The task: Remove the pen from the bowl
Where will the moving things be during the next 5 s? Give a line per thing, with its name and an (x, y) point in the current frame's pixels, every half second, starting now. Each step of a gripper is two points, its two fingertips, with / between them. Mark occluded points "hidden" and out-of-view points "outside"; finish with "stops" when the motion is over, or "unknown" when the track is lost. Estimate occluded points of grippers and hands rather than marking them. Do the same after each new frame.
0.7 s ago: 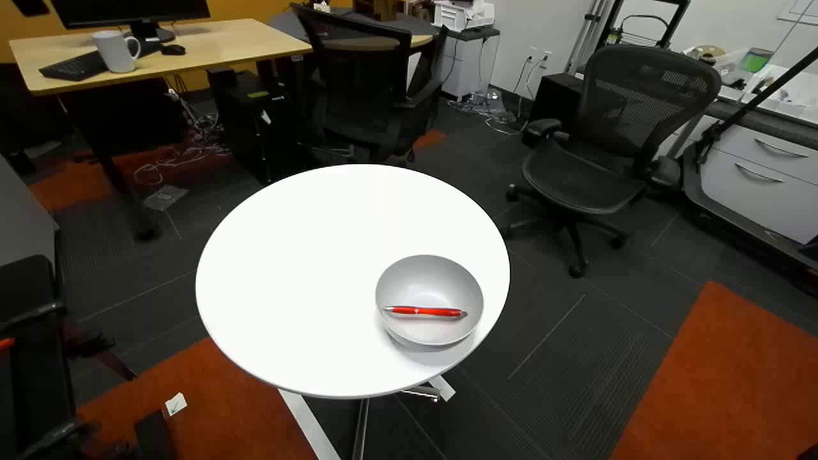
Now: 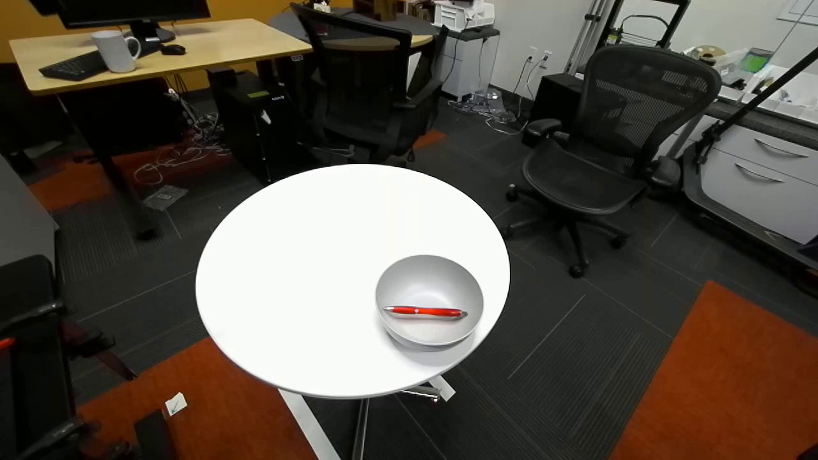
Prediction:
gripper: (60, 8)/outside (216, 44)/(223, 10) (353, 167)/(368, 127) (381, 233)/(391, 192) (377, 260)/(383, 216) (384, 259)/(389, 215) (418, 281)/(423, 235) (440, 307)/(441, 263) (441, 328)/(440, 285) (439, 335)/(438, 312) (441, 325)/(441, 317)

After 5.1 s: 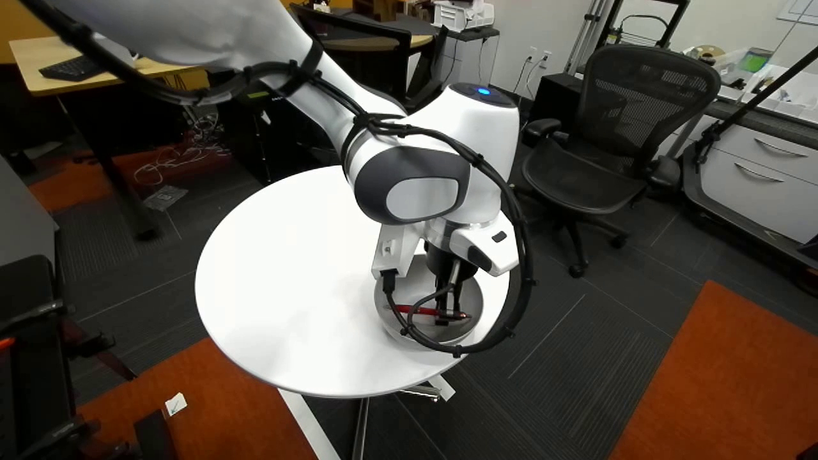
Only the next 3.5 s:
red pen: (429, 312) (427, 268) (388, 263) (338, 266) (289, 270) (279, 289) (281, 303) (284, 310)
gripper: (442, 323)/(442, 315) (447, 283)/(446, 276) (398, 229)/(397, 223) (332, 238)/(332, 232) (303, 273)/(302, 266) (297, 297)/(297, 290) (299, 309)/(299, 293) (317, 301)/(317, 263)

